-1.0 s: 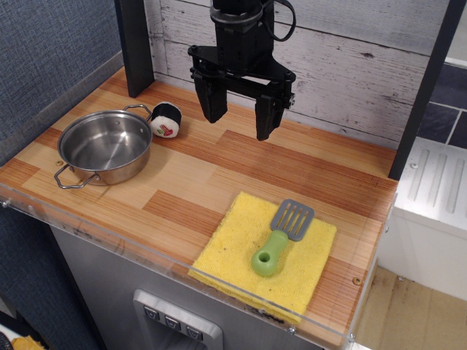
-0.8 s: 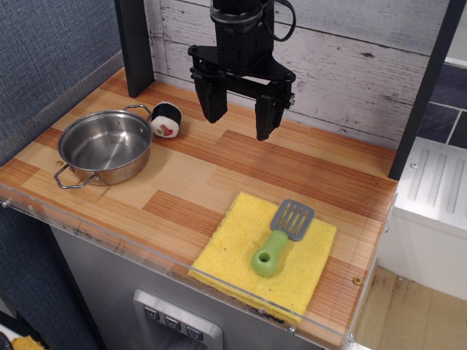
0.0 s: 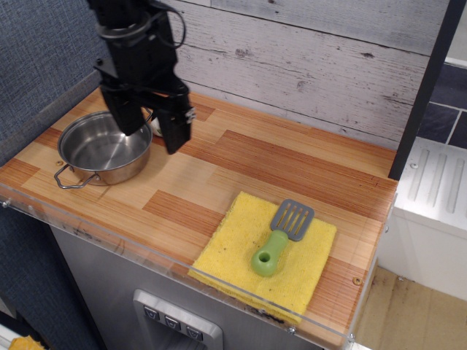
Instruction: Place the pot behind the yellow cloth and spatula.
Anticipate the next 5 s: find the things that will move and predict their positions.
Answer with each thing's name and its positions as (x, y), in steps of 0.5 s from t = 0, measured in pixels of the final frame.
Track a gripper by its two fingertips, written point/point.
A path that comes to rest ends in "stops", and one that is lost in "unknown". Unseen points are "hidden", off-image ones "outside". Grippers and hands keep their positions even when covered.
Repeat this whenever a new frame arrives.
silver pot with two handles: (104, 147) (104, 147) (104, 147) (106, 148) (112, 149) (112, 149) (112, 149) (110, 150) (104, 155) (104, 156) (166, 128)
toy sushi roll: (166, 120) (166, 120) (166, 120) (170, 120) (189, 119) (198, 117) (205, 116) stops
black robot gripper: (131, 133)/(174, 152) (117, 142)/(157, 162) (119, 153)/(157, 173) (131, 160)/(154, 175) (135, 157)/(142, 160) (124, 139)/(132, 141) (116, 159)/(148, 167) (113, 168)/(154, 179) (134, 171)/(148, 178) (133, 158)/(144, 164) (197, 131)/(207, 136)

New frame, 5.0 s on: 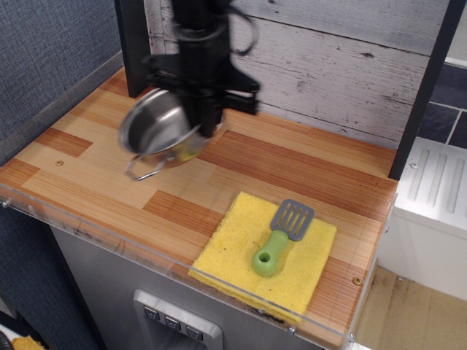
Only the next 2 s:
silver pot with two handles: (166, 128) (291, 148) (319, 155) (307, 156) (307, 156)
black robot gripper: (197, 131)/(207, 136) (320, 159)/(331, 165) (347, 173)/(358, 179) (312, 153)/(338, 164) (244, 100)/(296, 120)

